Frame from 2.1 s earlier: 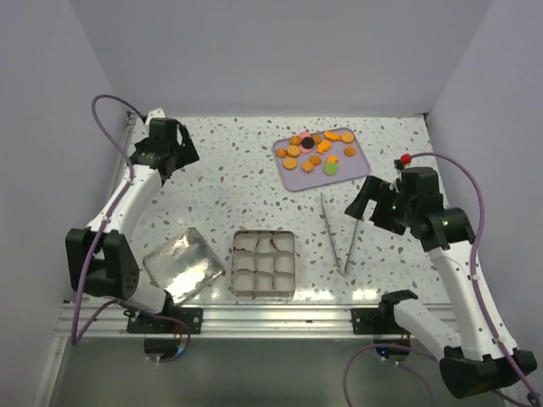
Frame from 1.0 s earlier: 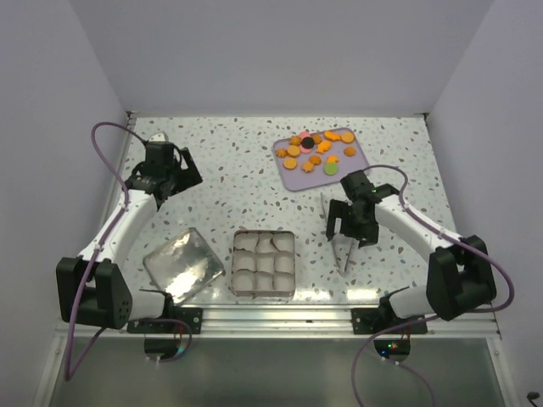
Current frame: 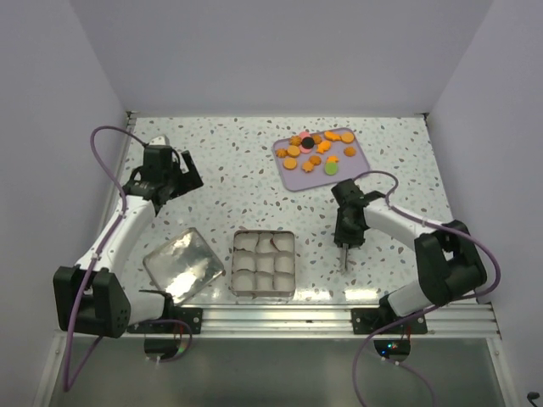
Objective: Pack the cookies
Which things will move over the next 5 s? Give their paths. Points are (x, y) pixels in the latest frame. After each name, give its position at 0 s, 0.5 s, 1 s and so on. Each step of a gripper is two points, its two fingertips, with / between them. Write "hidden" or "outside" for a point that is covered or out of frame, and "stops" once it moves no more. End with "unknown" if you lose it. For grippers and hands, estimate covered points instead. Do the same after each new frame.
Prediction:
metal tongs: (345, 231) (340, 187) (329, 171) (321, 166) (318, 168) (314, 168) (315, 165) (299, 179) (275, 231) (270, 238) (270, 216)
orange flower cookie: (307, 167) (307, 167) (307, 167) (307, 167) (307, 167) hidden hidden (288, 165) (259, 223) (254, 231) (245, 246)
robot's left gripper: (172, 191)/(199, 180) (206, 169)/(234, 163) (206, 167)/(234, 161) (198, 177)/(227, 172) (195, 179)/(225, 174) (189, 181)/(219, 176) (187, 181)/(217, 175) (188, 179)/(217, 172) (182, 175)/(212, 168) (176, 177)/(207, 169) (175, 177)/(206, 169)
robot's right gripper: (339, 245)/(348, 246) (336, 186)/(345, 188) (323, 180)/(334, 181) (316, 174)/(329, 174) (312, 178)/(325, 178) (309, 175)/(320, 174) (311, 173)/(321, 173) (301, 181)/(311, 180) (279, 239)/(288, 235) (271, 245)/(282, 240) (267, 230)/(281, 224)

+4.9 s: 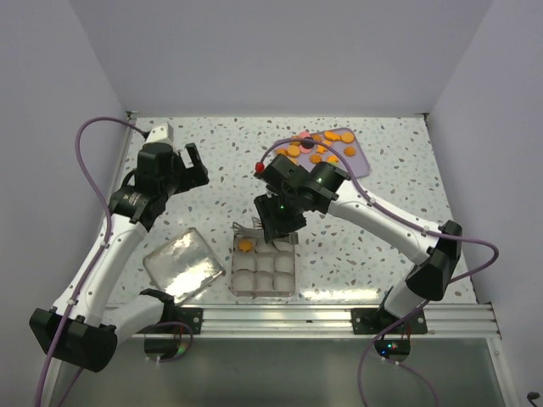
metal tongs: (265, 232) (288, 167) (297, 160) (298, 164) (298, 165) (299, 169) (300, 166) (289, 201) (282, 236) (279, 244) (281, 233)
round orange cookie: (289, 163) hidden (289, 163) (289, 163) hidden hidden hidden (270, 187) (266, 226) (262, 242) (266, 269)
robot's right gripper: (267, 239)/(281, 234) (288, 176)/(302, 175) (292, 169)/(305, 167) (295, 171)/(309, 169) (293, 175)/(307, 173) (295, 182)/(307, 180) (296, 177)/(306, 176) (294, 205)/(305, 201) (285, 245)/(296, 241) (280, 254)/(294, 248) (279, 238)/(296, 231)

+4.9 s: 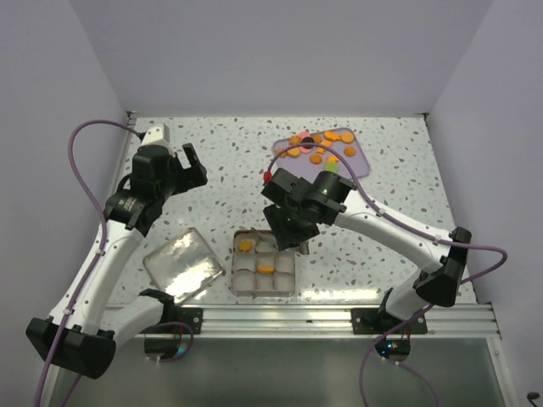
metal tongs: (277, 240) (302, 197) (324, 165) (335, 164) (337, 166) (338, 166) (316, 191) (304, 229) (298, 222) (293, 222) (296, 236)
round green cookie: (331, 169) hidden hidden (331, 169) (331, 169) (330, 174) (299, 196) (283, 234) (286, 242) stops
orange fish-shaped cookie: (332, 159) hidden hidden hidden hidden hidden hidden hidden (277, 245) stops
robot's left gripper: (174, 177)/(204, 169) (177, 179)/(207, 170) (179, 179)/(209, 172) (180, 180)/(210, 173) (181, 179)/(211, 172) (183, 175)/(213, 169) (184, 177)/(214, 170) (186, 181)/(216, 173) (186, 181)/(215, 174) (184, 180)/(214, 174) (184, 185)/(214, 178)
robot's right gripper: (281, 247)/(297, 240) (300, 192)/(318, 189) (321, 175)/(339, 174) (329, 172)/(346, 172) (332, 173)/(344, 173) (334, 172)/(343, 172) (317, 185)/(326, 185) (306, 232)/(316, 230) (301, 235)/(316, 233) (295, 221)/(309, 219) (293, 247)/(306, 243)

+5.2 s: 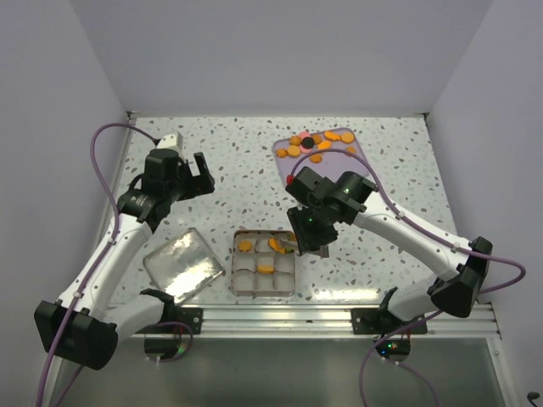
metal tongs: (301, 246) (298, 245) (295, 249) (294, 248) (285, 249) (270, 258) (273, 234) (296, 170) (301, 149) (302, 155) (301, 162)
orange fish-shaped cookie: (277, 245) (275, 246) (277, 244) (275, 238) (264, 242) (250, 258) (248, 269) stops
robot's right gripper: (302, 252)/(314, 248) (298, 252)/(310, 248) (297, 257)/(309, 253) (297, 254)/(305, 251) (287, 258)/(295, 255) (273, 268)/(283, 262) (266, 249)/(279, 242) (299, 176)/(311, 175) (299, 158)/(312, 158) (297, 165)/(309, 164) (298, 170)/(307, 170)

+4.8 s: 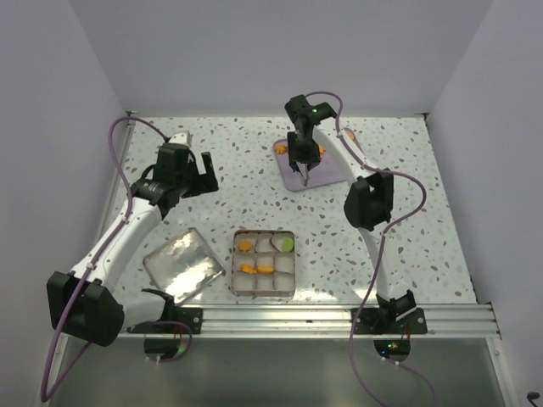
metal tongs: (300, 163) (302, 161) (294, 178) (284, 228) (284, 248) (283, 248) (281, 239) (288, 208) (313, 160) (319, 157) (320, 158)
round orange cookie: hidden (294, 148) (282, 158) (270, 212) (269, 233) (270, 239) (263, 255) stops
robot's left gripper: (187, 187)/(216, 181) (188, 179)/(217, 174) (189, 175)/(218, 169) (190, 176)/(219, 170) (186, 182)/(215, 176) (185, 184)/(215, 178) stops
robot's right gripper: (296, 170)/(308, 170) (299, 168)/(308, 168) (304, 173)/(314, 172) (285, 237)/(295, 234) (287, 257)/(297, 254) (285, 258)/(297, 254) (283, 247)/(296, 243) (289, 213)/(303, 211) (313, 163)/(327, 164) (315, 165)/(328, 165) (314, 167)/(327, 168)

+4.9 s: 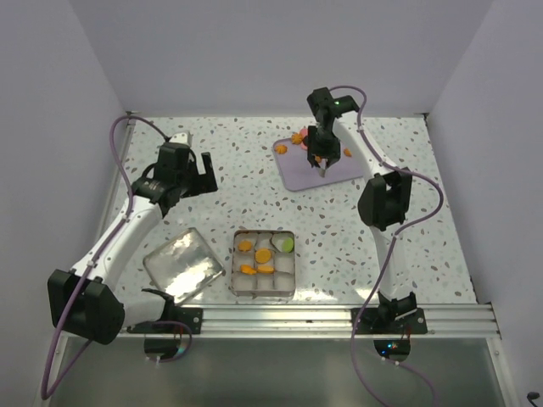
metal tongs: (320, 158) (320, 164) (321, 159) (324, 171) (316, 245) (316, 260) (313, 251) (314, 196) (335, 150) (351, 141) (351, 142)
round orange cookie: (316, 158) hidden hidden (304, 160) (282, 249) (283, 271) (283, 281) stops
robot's left gripper: (185, 187)/(215, 182) (186, 187)/(216, 181) (186, 184)/(215, 179) (186, 182)/(216, 177) (191, 181)/(219, 174) (193, 178)/(222, 172) (190, 177)/(219, 171) (190, 179)/(219, 172) (193, 181)/(222, 174) stops
robot's right gripper: (314, 166)/(328, 166) (316, 173)/(327, 173) (318, 165)/(327, 166) (323, 177)/(333, 179) (319, 249)/(329, 249) (321, 264)/(331, 264) (318, 258)/(332, 259) (307, 200)/(321, 201) (329, 144)/(343, 148) (345, 149)/(358, 153) (346, 155)/(358, 158)

